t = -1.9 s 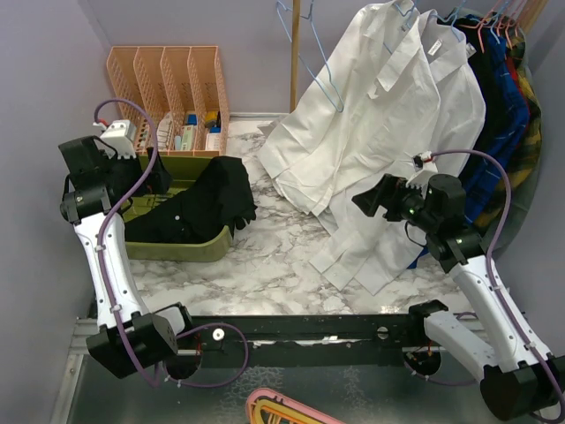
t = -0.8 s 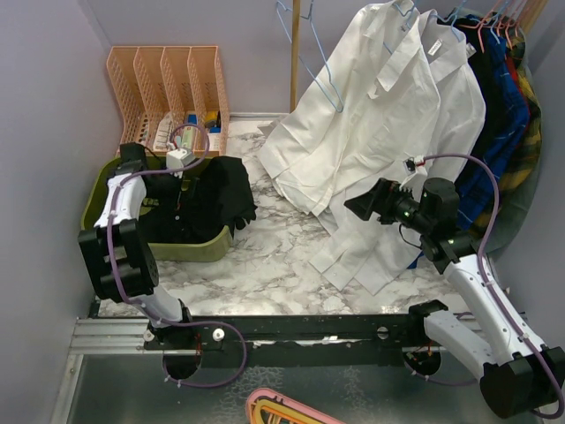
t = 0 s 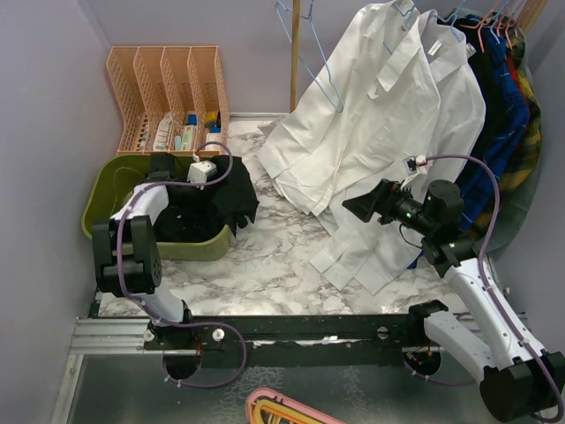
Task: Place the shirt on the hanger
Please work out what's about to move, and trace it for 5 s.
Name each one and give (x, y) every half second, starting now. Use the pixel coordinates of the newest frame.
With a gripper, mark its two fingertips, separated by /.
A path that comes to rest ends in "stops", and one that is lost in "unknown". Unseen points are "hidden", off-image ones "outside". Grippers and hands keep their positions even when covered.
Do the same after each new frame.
black button-up shirt: (207, 202) (209, 190) (207, 187) (225, 168) (265, 199) (305, 244) (305, 252) (305, 252) (305, 252) (312, 243) (336, 223)
robot's left gripper: (207, 210)/(207, 211) (189, 150)/(189, 151) (192, 151)/(192, 152) (199, 124)/(200, 125) (295, 139)/(295, 139) (326, 208)/(335, 235) (224, 158)/(245, 179) (141, 155)/(180, 163) (145, 161)/(183, 169) (169, 167)/(202, 179) (228, 180)/(243, 199)
robot's right gripper: (344, 202)/(362, 201) (287, 204)/(305, 186) (230, 171)/(249, 143) (229, 131)/(230, 129) (328, 138)/(363, 115) (381, 177)/(417, 167) (294, 196)/(325, 179) (257, 203)/(279, 186) (277, 212)/(294, 201) (284, 200)/(286, 199) (383, 170)/(386, 170)

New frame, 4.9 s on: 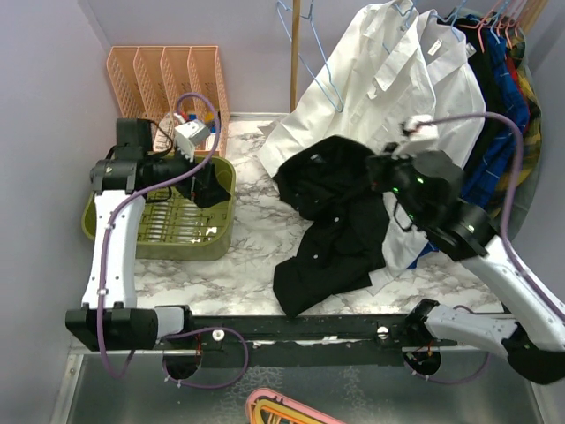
black button-up shirt: (334, 221) (345, 233) (353, 239) (356, 240) (356, 240) (352, 233) (331, 211) (310, 206) (305, 215) stops
robot's left gripper: (213, 177)/(232, 196) (277, 167)/(288, 192) (295, 162)/(300, 186) (323, 166)/(325, 185) (342, 172)/(340, 186) (338, 186)/(338, 186) (287, 101)/(287, 101) (242, 120)/(242, 120) (256, 183)/(257, 183) (253, 150)/(275, 171) (245, 167)/(267, 193)
robot's right gripper: (366, 159)/(368, 159) (402, 211)/(404, 212) (428, 233)/(430, 234) (431, 235)/(433, 236) (431, 236)/(432, 237) (427, 229)/(429, 230) (379, 160)/(381, 160) (369, 154)/(371, 154) (350, 222)/(352, 222) (333, 200)/(364, 189) (303, 200)/(317, 177)

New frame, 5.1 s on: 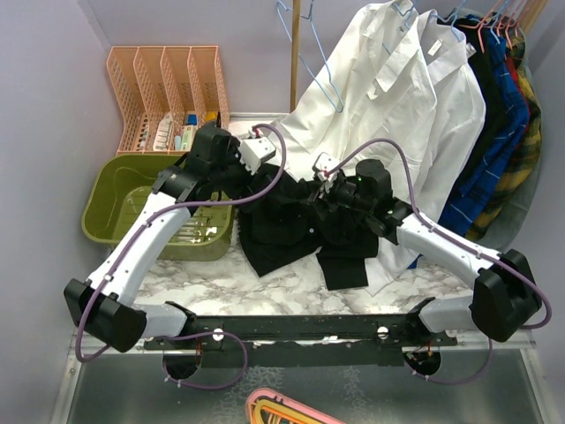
robot's left gripper: (244, 173)/(264, 199) (252, 213)/(268, 236) (253, 205)/(272, 225) (263, 176)/(286, 194) (288, 178)/(316, 197) (289, 175)/(316, 188) (293, 177)/(312, 185) (303, 183)/(305, 183) (275, 171)/(276, 171) (271, 174)/(271, 174) (273, 166)/(273, 166)
robot's right gripper: (301, 201)/(313, 178) (298, 204)/(304, 189) (299, 199)/(300, 197) (310, 166)/(311, 165) (318, 153)/(319, 152) (316, 152)/(318, 151) (316, 153)/(318, 152) (318, 155)/(320, 154) (316, 158)/(317, 157) (324, 168)/(347, 158) (340, 73)/(373, 65)

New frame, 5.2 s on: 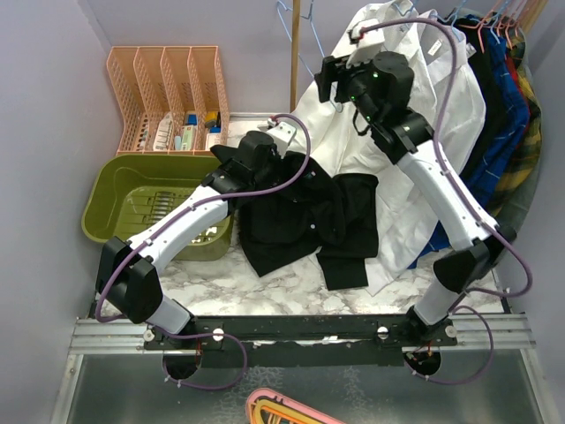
light blue wire hanger: (310, 46) (310, 46) (310, 46) (311, 45) (326, 43) (352, 93) (366, 161) (351, 197) (344, 197) (330, 199) (328, 197)
robot's left gripper: (273, 166)/(274, 166) (273, 165)/(273, 165) (274, 165)/(274, 165) (273, 165)/(273, 165) (270, 163)/(270, 163) (275, 154)/(275, 154) (286, 141)/(286, 141) (285, 148)/(286, 148) (296, 175)/(296, 176) (303, 198)/(303, 198) (303, 229)/(304, 231)
robot's right gripper: (316, 75)/(344, 66) (321, 81)/(336, 76) (316, 74)/(327, 70) (321, 72)/(323, 72) (335, 63)/(337, 62) (368, 116)/(370, 115) (388, 206)/(390, 205) (385, 225)/(386, 224) (370, 218)/(371, 217) (349, 222)/(351, 221) (346, 210)/(347, 209)

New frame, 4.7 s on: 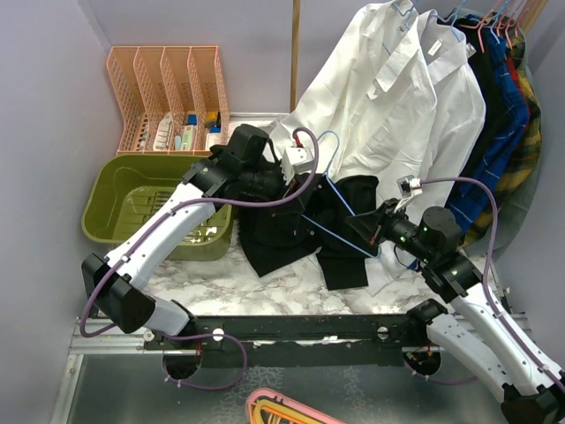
black button-up shirt: (302, 216) (302, 216) (302, 214) (302, 214) (302, 214) (302, 215) (302, 216) (303, 216) (302, 211) (301, 206) (300, 201)
light blue wire hanger: (327, 199) (329, 195) (321, 198) (320, 199) (320, 200) (316, 202) (314, 203) (314, 203) (311, 188) (308, 173) (306, 159)
robot's left gripper: (305, 210)/(305, 211) (302, 227)/(303, 230) (280, 175)/(290, 197) (283, 156)/(281, 173) (289, 169)/(282, 190) (297, 160)/(288, 187) (302, 165)/(295, 186) (311, 187)/(303, 204) (308, 195)/(307, 197) (304, 188)/(304, 189) (297, 146)/(297, 147)
robot's right gripper: (349, 216)/(350, 216) (342, 215)/(343, 214) (336, 216)/(337, 216) (334, 218)/(335, 218) (334, 219)/(335, 219) (331, 222)/(332, 222) (330, 222)/(331, 222) (330, 221)/(332, 221) (330, 222)/(331, 222) (327, 216)/(346, 207) (359, 220)/(379, 209)

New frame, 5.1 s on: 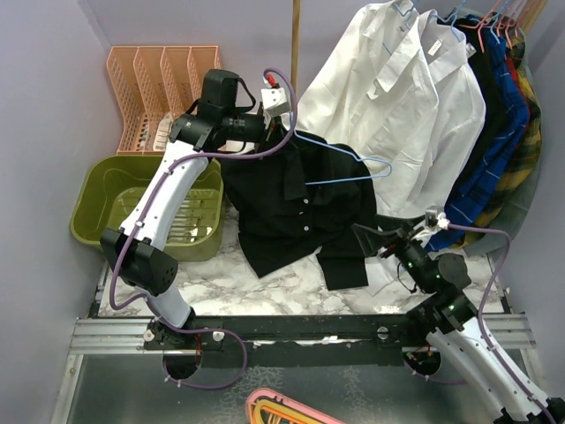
black button-up shirt: (300, 201) (299, 200) (299, 200) (299, 200) (299, 203) (299, 203) (298, 200) (296, 198) (293, 190) (280, 175) (273, 170)
light blue wire hanger: (307, 158) (308, 155) (308, 155) (308, 155) (302, 159) (294, 157) (294, 149) (292, 145) (288, 132) (276, 109) (271, 101)
robot's left gripper: (297, 146)/(298, 147) (299, 145)/(300, 146) (300, 143)/(301, 145) (300, 144)/(300, 145) (294, 142)/(294, 144) (283, 134)/(284, 135) (283, 123)/(284, 125) (279, 116)/(279, 118) (267, 91)/(267, 92) (249, 70)/(250, 72) (254, 76)/(254, 78)
robot's right gripper: (354, 223)/(374, 214) (340, 202)/(354, 198) (326, 192)/(335, 188) (332, 188)/(333, 188) (372, 183)/(373, 183) (374, 183)/(375, 183) (368, 179)/(369, 179) (363, 178)/(365, 178) (364, 196)/(365, 196) (350, 200)/(367, 198) (302, 173)/(318, 166)

